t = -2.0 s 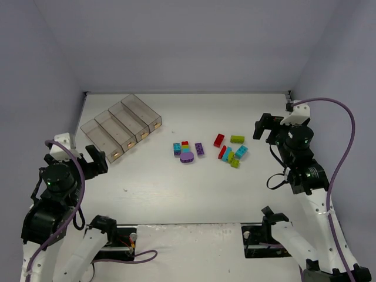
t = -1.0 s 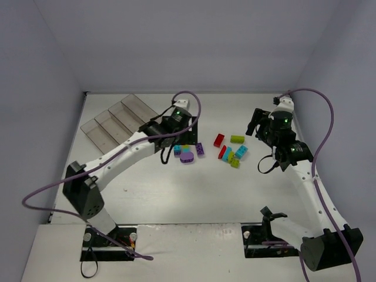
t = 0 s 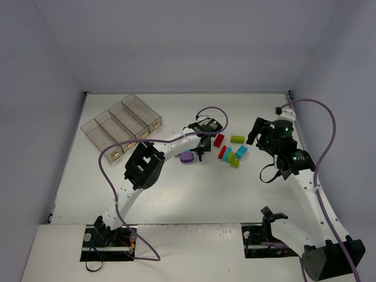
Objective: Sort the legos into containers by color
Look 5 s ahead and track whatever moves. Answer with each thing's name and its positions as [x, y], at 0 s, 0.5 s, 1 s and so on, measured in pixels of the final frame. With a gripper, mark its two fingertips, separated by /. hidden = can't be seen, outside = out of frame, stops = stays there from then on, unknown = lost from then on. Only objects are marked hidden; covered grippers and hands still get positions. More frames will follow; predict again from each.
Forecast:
long red brick: [219, 140] [219, 140] [219, 140] [219, 140] [219, 140] [219, 140] [219, 140] [217, 139] hidden hidden [130, 127]
robot's left gripper: [195, 150]/[203, 150] [177, 117]/[184, 116] [145, 106]/[150, 104] [137, 111]/[147, 107] [147, 109]/[161, 107] [205, 129]/[217, 134] [209, 134]/[221, 139] [214, 138]/[219, 141] [188, 120]/[194, 121] [128, 114]/[133, 111] [124, 122]/[134, 117]
robot's right gripper: [250, 135]/[269, 140] [249, 135]/[268, 141] [247, 137]/[266, 142] [247, 137]/[267, 142] [248, 137]/[268, 142] [248, 138]/[268, 144] [248, 143]/[267, 149] [247, 145]/[266, 151] stops

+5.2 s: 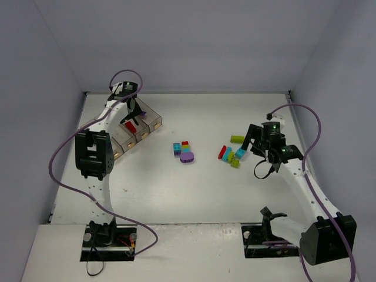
long lime green brick: [237, 139] [237, 139] [237, 139] [237, 139] hidden [184, 141] [182, 144] [177, 142] [151, 135] [118, 130] [122, 134]
robot's left gripper: [125, 121]/[135, 116] [136, 119]/[152, 114] [135, 140]/[152, 137] [134, 141]/[151, 139] [146, 130]/[162, 130] [164, 130]/[177, 130] [174, 141]/[187, 142] [181, 143]/[186, 143] [148, 132]/[154, 131] [114, 130]/[120, 127] [111, 127]/[124, 122]
robot's right gripper: [244, 144]/[263, 150] [238, 141]/[258, 148] [230, 137]/[250, 141] [231, 140]/[243, 141] [195, 137]/[207, 129] [178, 151]/[186, 137] [177, 151]/[185, 137] [176, 150]/[184, 135] [182, 142]/[200, 125] [198, 142]/[220, 135] [209, 142]/[229, 139]

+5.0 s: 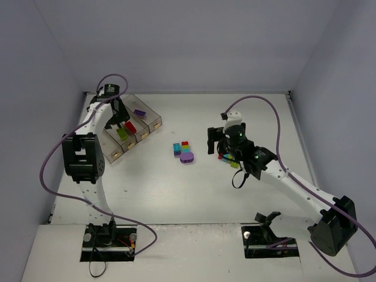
small lime green brick: [235, 163] [235, 163] hidden hidden hidden [200, 150] [194, 153] [193, 154] [149, 135] [122, 130] [113, 131]
robot's left gripper: [111, 128]/[124, 122] [131, 128]/[146, 124] [149, 147]/[165, 145] [148, 146]/[164, 145] [156, 146]/[171, 145] [178, 144]/[191, 144] [186, 149]/[196, 149] [192, 149]/[196, 149] [146, 131]/[150, 130] [114, 128]/[118, 127] [107, 129]/[115, 125]
robot's right gripper: [208, 142]/[229, 139] [216, 152]/[232, 153] [227, 163]/[241, 167] [230, 163]/[240, 166] [216, 160]/[223, 159] [195, 154]/[201, 149] [191, 154]/[195, 148] [190, 155]/[198, 145] [207, 140]/[225, 133] [233, 139]/[253, 142] [238, 141]/[256, 147]

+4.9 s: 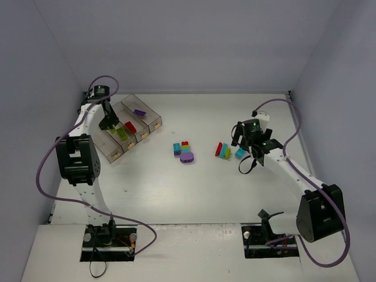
rounded teal brick: [241, 152] [241, 152] [241, 152] hidden [216, 133] [207, 143] [206, 144] [176, 141] [118, 141] [101, 145] [107, 145]
robot's left gripper: [108, 129]/[114, 126] [107, 128]/[118, 123] [132, 135]/[146, 132] [140, 144]/[154, 142] [169, 137]/[185, 136] [192, 138]/[207, 136] [204, 142]/[210, 141] [185, 140]/[193, 140] [100, 134]/[108, 129] [96, 145]/[104, 141] [91, 140]/[106, 131]
robot's right gripper: [237, 140]/[256, 145] [237, 145]/[254, 151] [235, 151]/[250, 157] [239, 152]/[246, 154] [215, 139]/[221, 135] [205, 149]/[209, 143] [204, 150]/[208, 144] [200, 153]/[213, 137] [204, 146]/[222, 137] [205, 148]/[223, 142] [190, 154]/[208, 149]

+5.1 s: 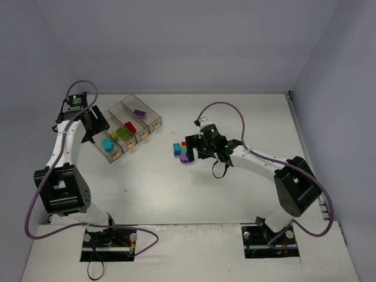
robot's left gripper: [92, 138]/[107, 129] [110, 141]/[127, 134] [116, 150]/[132, 143] [129, 150]/[145, 144] [164, 150]/[178, 146] [178, 146]/[188, 143] [182, 147]/[187, 145] stops
robot's right gripper: [187, 155]/[204, 150] [178, 161]/[197, 158] [180, 155]/[196, 154] [188, 165]/[200, 160] [184, 162]/[194, 151] [185, 161]/[195, 150] [186, 161]/[195, 150] [185, 162]/[195, 148] [181, 158]/[192, 144] [184, 155]/[189, 149] [185, 154]/[189, 148]

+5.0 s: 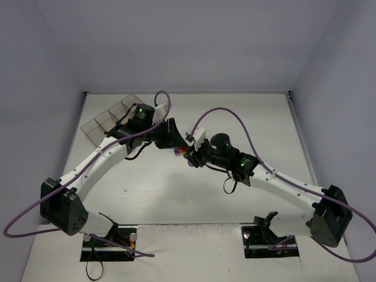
small red brick: [182, 149] [178, 146] [149, 128] [135, 124] [141, 131] [141, 131] hidden hidden hidden hidden hidden
small lime green brick: [186, 152] [188, 153] [196, 156] [194, 154] [192, 151] [189, 147] [187, 150] [187, 150] [188, 149] [186, 147] [166, 139]
rounded purple brick: [193, 161] [194, 162] [204, 165] [202, 163] [200, 161] [196, 157] [196, 159] [200, 159] [203, 161] [204, 167] hidden
robot's left gripper: [181, 146]/[187, 145] [178, 144]/[182, 143] [143, 122]/[148, 120] [130, 123]/[136, 121] [124, 122]/[139, 118] [174, 139]/[187, 138] [183, 146]/[195, 146] [187, 147]/[191, 147] [186, 146]/[190, 146] [185, 145]/[190, 145] [160, 136]/[165, 135]
robot's right gripper: [185, 154]/[189, 148] [186, 155]/[191, 149] [196, 160]/[201, 155] [194, 157]/[199, 152] [192, 154]/[197, 149] [188, 151]/[192, 145] [187, 153]/[191, 147] [187, 153]/[191, 147] [186, 155]/[195, 143] [189, 152]/[192, 148] [194, 158]/[203, 147]

